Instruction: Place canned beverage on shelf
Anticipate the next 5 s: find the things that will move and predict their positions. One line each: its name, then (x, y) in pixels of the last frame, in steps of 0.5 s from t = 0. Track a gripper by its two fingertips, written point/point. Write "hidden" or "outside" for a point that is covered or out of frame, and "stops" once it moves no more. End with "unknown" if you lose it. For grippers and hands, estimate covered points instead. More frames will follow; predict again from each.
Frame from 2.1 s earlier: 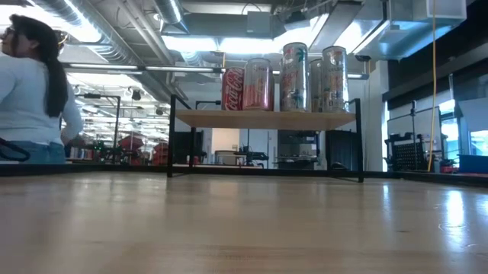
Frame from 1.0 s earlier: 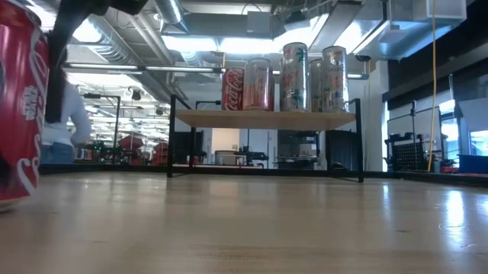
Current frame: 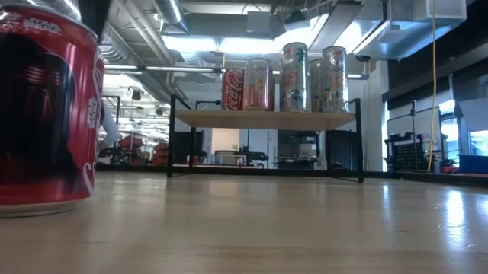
red Star Wars Coca-Cola can: (33, 111) (31, 110) (31, 110) (31, 110) (31, 110) (41, 112) (53, 113) (102, 96) (160, 75) (218, 53) (219, 75)
robot's left gripper: (96, 63)/outside (50, 0)/outside (5, 9)/outside (23, 49)/(75, 21) (45, 55)/(95, 26) (29, 95)/(77, 69) (50, 104)/(83, 78) (89, 99)/(75, 78) (185, 33)/(179, 8) (219, 47)/(216, 38) (219, 70)/(216, 64)
robot's right gripper: outside outside outside outside outside outside outside outside outside outside/(345, 7) outside/(341, 17)

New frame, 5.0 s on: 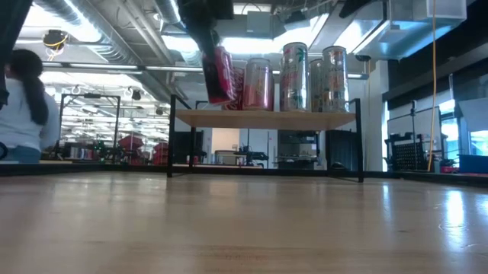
red Star Wars Coca-Cola can: (219, 75) (224, 80) (227, 82) (227, 83) (227, 83) (225, 84) (222, 86) stops
robot's left gripper: (219, 70)/(216, 64) (224, 77)/(221, 71) (227, 76)/(224, 71) (226, 76)/(225, 70) (225, 77)/(225, 70) (225, 77)/(225, 73) (219, 76)/(219, 77) (216, 73)/(216, 78) (210, 65)/(226, 57) (215, 70)/(234, 62) (214, 84)/(233, 77)
robot's right gripper: outside/(341, 17) (337, 9)/(337, 26) (335, 8)/(336, 25) (332, 5)/(333, 23) (332, 5)/(333, 23) (332, 5)/(333, 23) (332, 5)/(333, 23) (329, 4)/(329, 23) (329, 7)/(329, 25) (332, 7)/(329, 24) (336, 7)/(331, 23)

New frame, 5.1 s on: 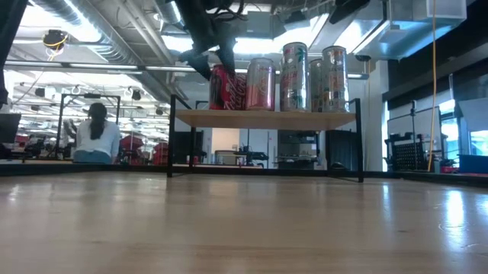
red Star Wars Coca-Cola can: (223, 88) (230, 86) (232, 85) stops
robot's left gripper: (215, 86)/(234, 79) (228, 82)/(237, 76) (230, 82)/(234, 76) (234, 80)/(240, 71) (231, 62)/(237, 52) (215, 34)/(218, 18) (195, 57)/(196, 37) (213, 18)/outside (182, 36)/(169, 15) (150, 66)/(138, 47) (142, 68)/(130, 50)
robot's right gripper: (336, 7)/(331, 23) (333, 6)/(330, 24) (329, 3)/(328, 22) (328, 3)/(328, 22) (328, 3)/(327, 22) outside/(327, 8) outside outside (385, 9)/(384, 11) (375, 36)/(374, 38) (388, 51)/(387, 52)

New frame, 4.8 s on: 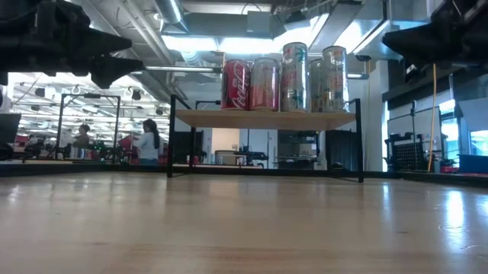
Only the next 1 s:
robot's left gripper: (145, 70)/(133, 52) (140, 80)/(129, 63) (138, 97)/(125, 84)
robot's right gripper: (382, 39)/(381, 41) (384, 71)/(383, 72) (384, 74)/(383, 75)

